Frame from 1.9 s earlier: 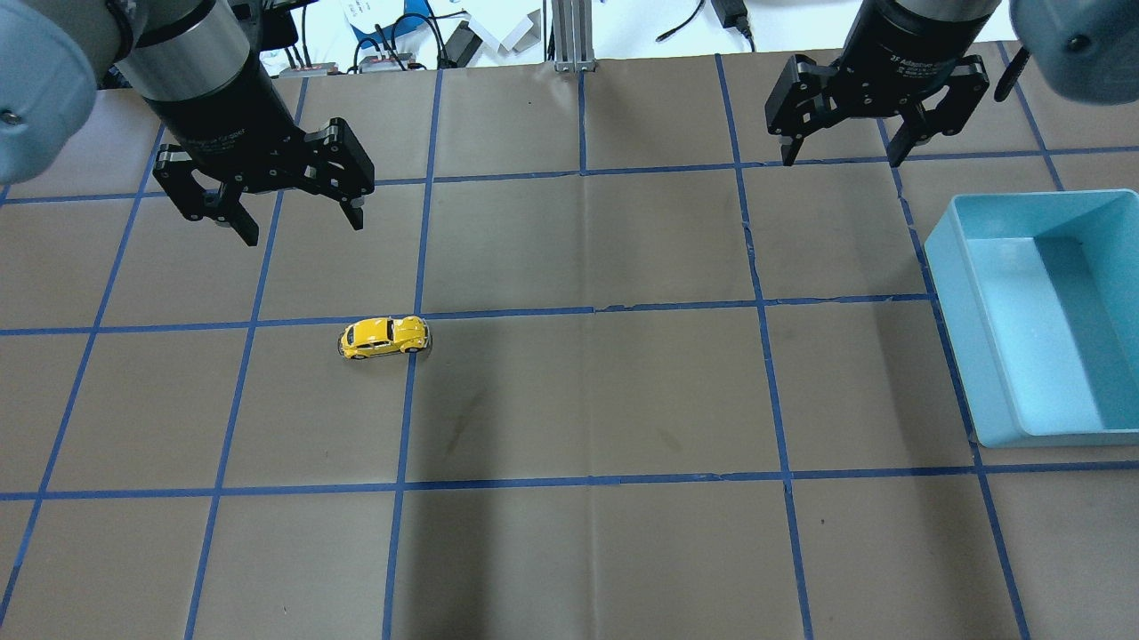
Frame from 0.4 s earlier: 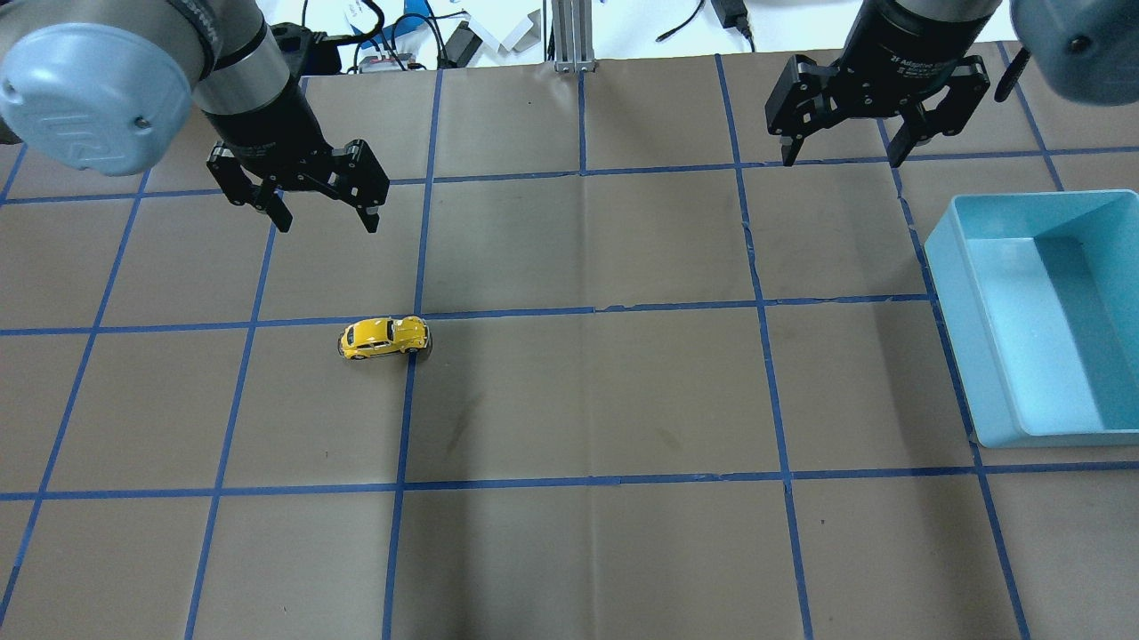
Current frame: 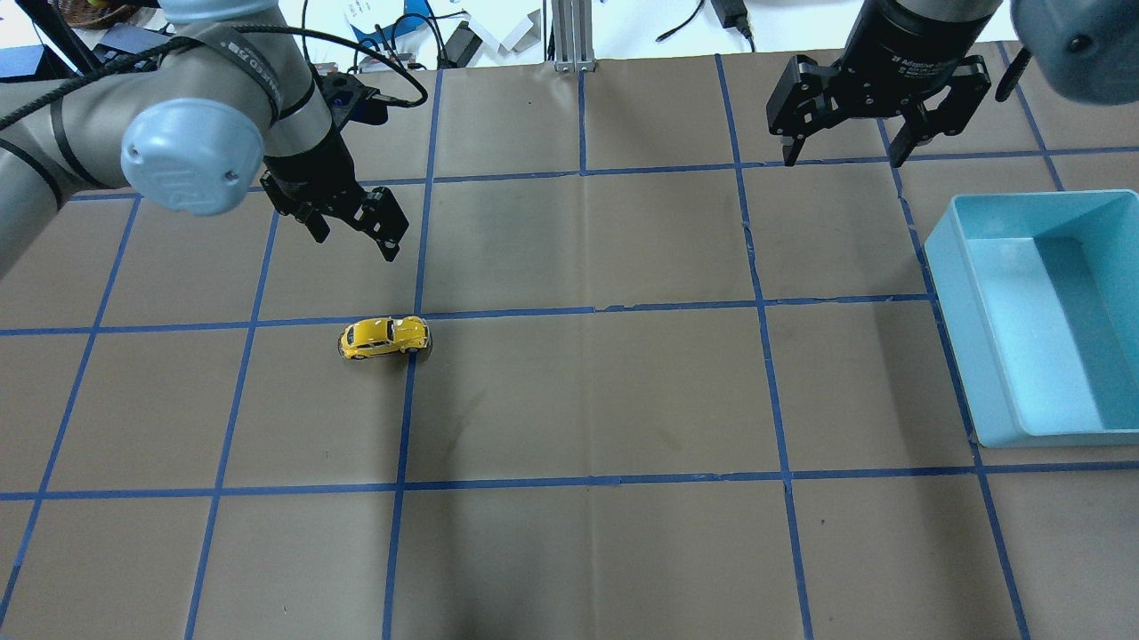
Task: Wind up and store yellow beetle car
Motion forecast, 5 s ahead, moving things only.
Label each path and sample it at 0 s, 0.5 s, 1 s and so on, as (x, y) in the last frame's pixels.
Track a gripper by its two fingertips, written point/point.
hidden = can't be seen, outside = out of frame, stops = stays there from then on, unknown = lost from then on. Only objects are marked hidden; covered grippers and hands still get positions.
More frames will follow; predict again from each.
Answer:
yellow beetle toy car: (384, 336) (384, 336) (384, 336) (384, 336) (384, 336) (398, 332) (423, 332) (430, 334) (425, 334) (419, 333) (410, 333)
robot's left gripper: (323, 236)/(388, 251) (357, 269)/(401, 306) (367, 288)/(387, 339) (375, 298)/(382, 353) (371, 308)/(374, 355) (376, 315)/(377, 343) (417, 318)/(416, 346) (423, 318)/(420, 346) (416, 317)/(414, 346) (408, 317)/(406, 346) (400, 318)/(398, 346)

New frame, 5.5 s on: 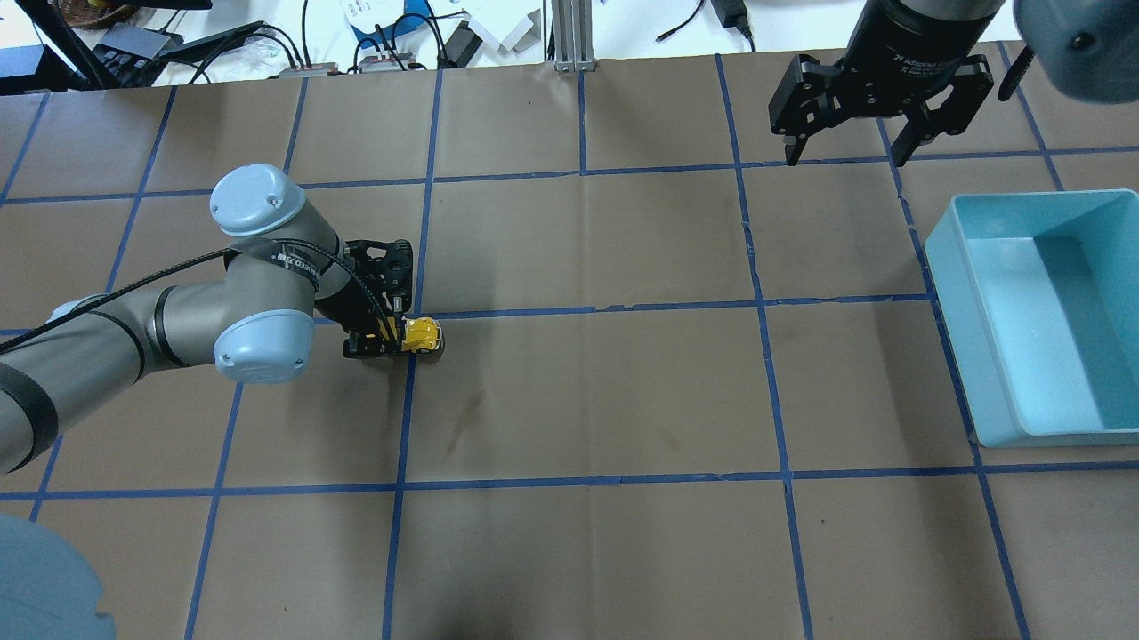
yellow beetle toy car: (397, 334) (383, 334) (370, 333) (356, 333) (343, 333) (330, 334) (319, 334) (356, 330) (451, 320) (609, 302) (799, 280)
robot's left gripper: (387, 321)/(386, 349) (374, 319)/(373, 347) (363, 319)/(362, 347) (345, 320)/(346, 347) (330, 320)/(329, 347) (319, 320)/(318, 348) (306, 321)/(305, 349) (300, 308)/(299, 358) (298, 301)/(297, 356) (278, 260)/(293, 314) (292, 206)/(323, 255)

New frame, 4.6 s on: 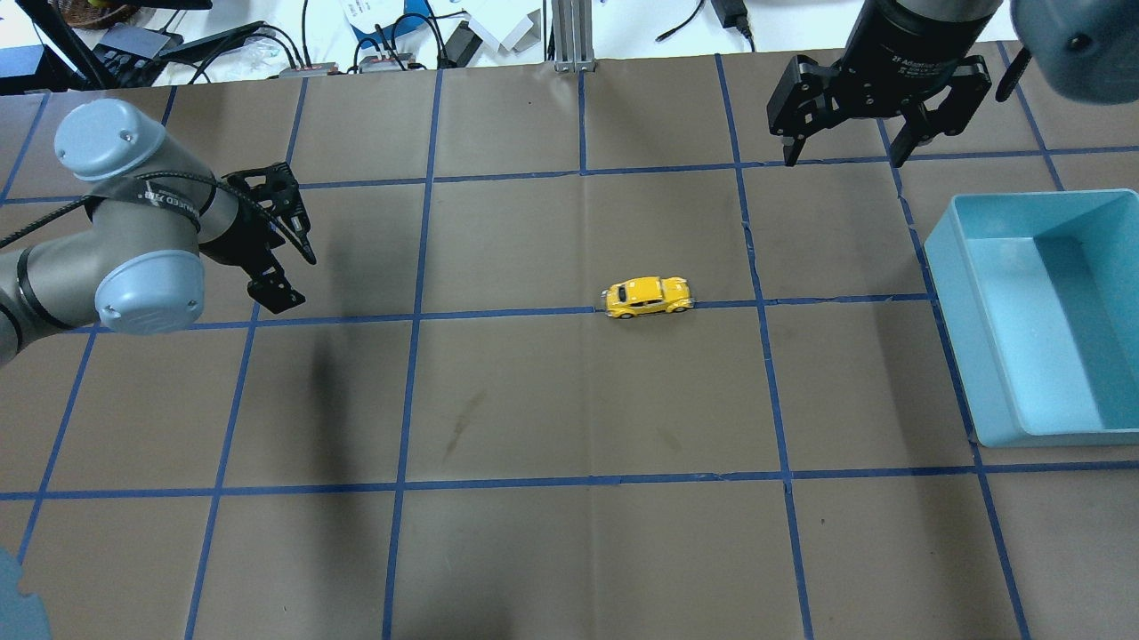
yellow beetle toy car: (648, 297) (844, 275) (889, 270) stops
robot's left gripper: (278, 247)/(297, 301) (294, 194)/(330, 241) (271, 169)/(334, 197) (206, 210)/(305, 212) (209, 218)/(311, 207) (197, 197)/(301, 188) (196, 204)/(301, 196) stops
robot's right gripper: (792, 158)/(890, 159) (793, 158)/(890, 160) (793, 159)/(891, 160) (805, 156)/(902, 156) (858, 147)/(952, 145) (880, 214)/(956, 194) (899, 271)/(953, 235) (912, 293)/(946, 248) (907, 291)/(920, 234) (909, 279)/(906, 221) (894, 290)/(889, 240)

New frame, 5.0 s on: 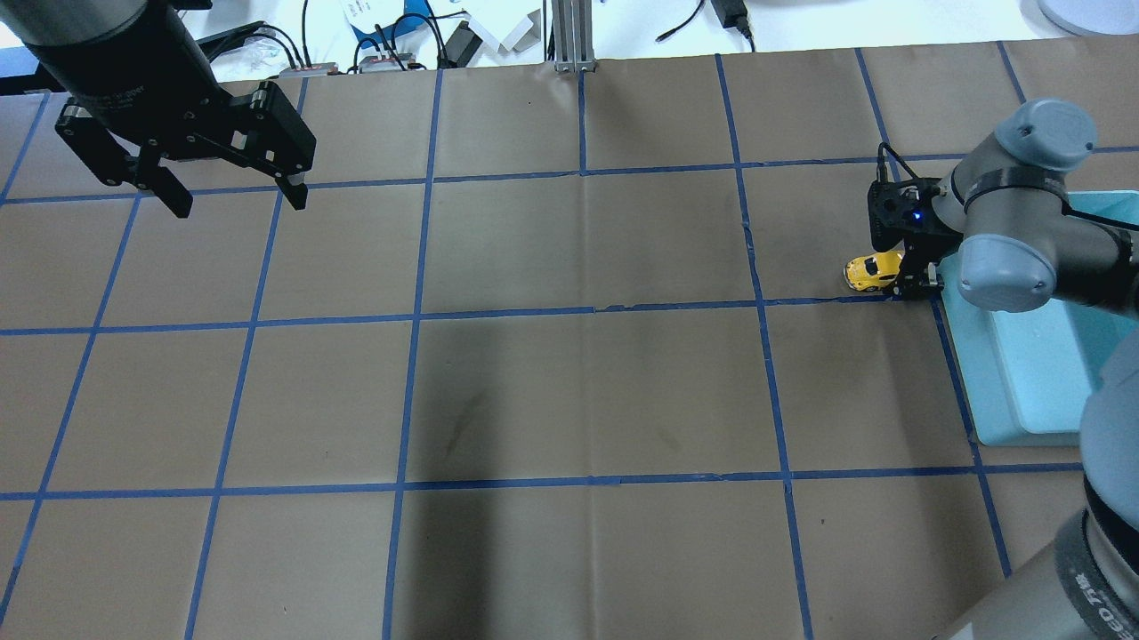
yellow beetle toy car: (890, 270) (888, 258) (900, 206) (958, 152) (1047, 193) (1075, 254) (1085, 307) (1067, 334) (1052, 345) stops
robot's right gripper: (893, 290)/(888, 242) (887, 276)/(884, 247) (894, 223)/(893, 191) (954, 166)/(953, 131) (1050, 212)/(1057, 180) (1080, 261)/(1107, 243) (1068, 302)/(1105, 301) (1051, 325)/(1088, 329) (1042, 317)/(1112, 325) (1100, 255)/outside (1078, 162)/outside

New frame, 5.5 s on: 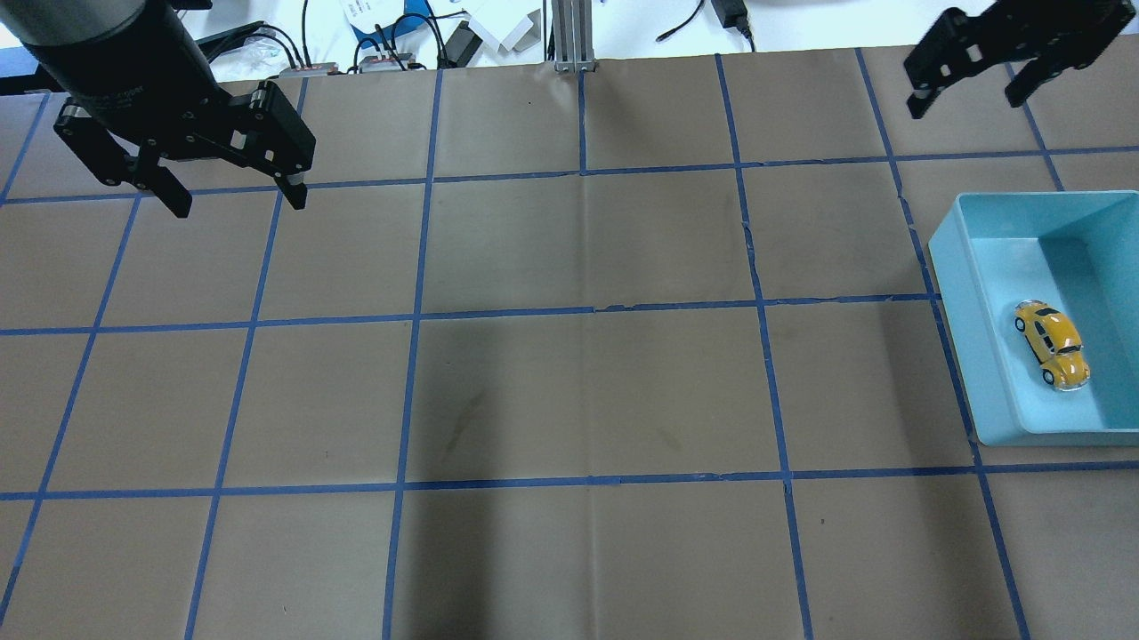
robot's left gripper: (192, 209)/(298, 200) (192, 209)/(298, 201) (192, 210)/(298, 202) (176, 182)/(283, 176) (195, 200)/(299, 193) (199, 213)/(303, 205) stops
robot's right gripper: (922, 110)/(1014, 99) (770, 137)/(860, 128) (729, 160)/(820, 148) (736, 164)/(827, 150) (738, 164)/(829, 150) (740, 165)/(831, 151) (743, 164)/(834, 150) (745, 161)/(836, 146) stops

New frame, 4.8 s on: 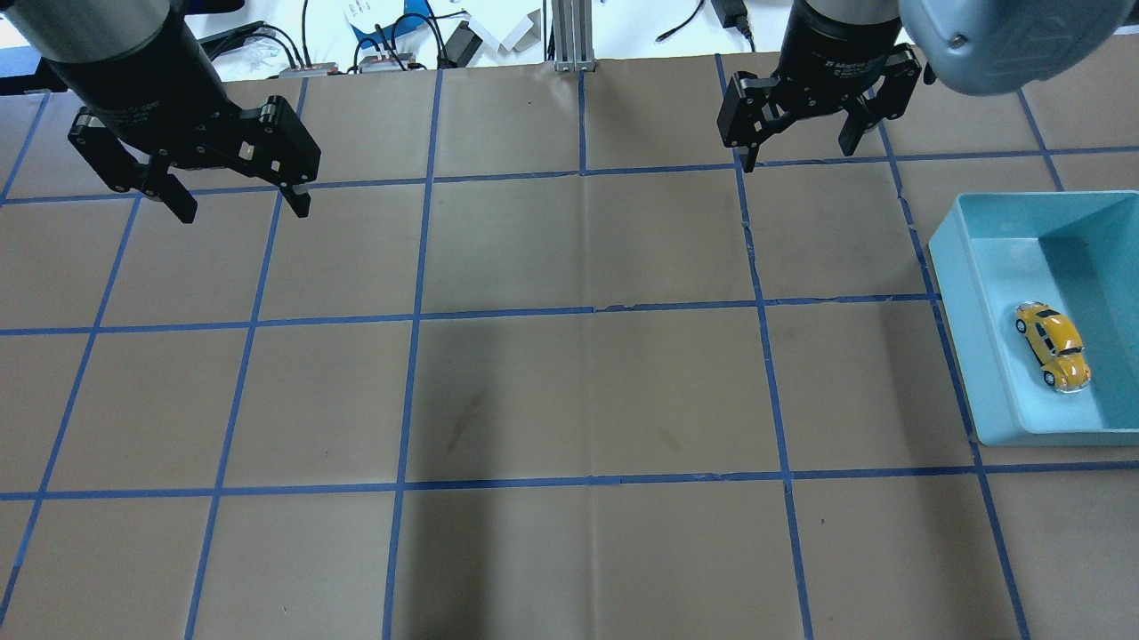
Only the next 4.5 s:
robot's right gripper: (750, 164)/(841, 149) (762, 154)/(855, 142) (771, 155)/(870, 148) (776, 156)/(876, 149) (776, 160)/(875, 153) (777, 161)/(876, 154) (778, 162)/(878, 156) (780, 162)/(879, 156) (790, 151)/(891, 145) (794, 153)/(895, 147)

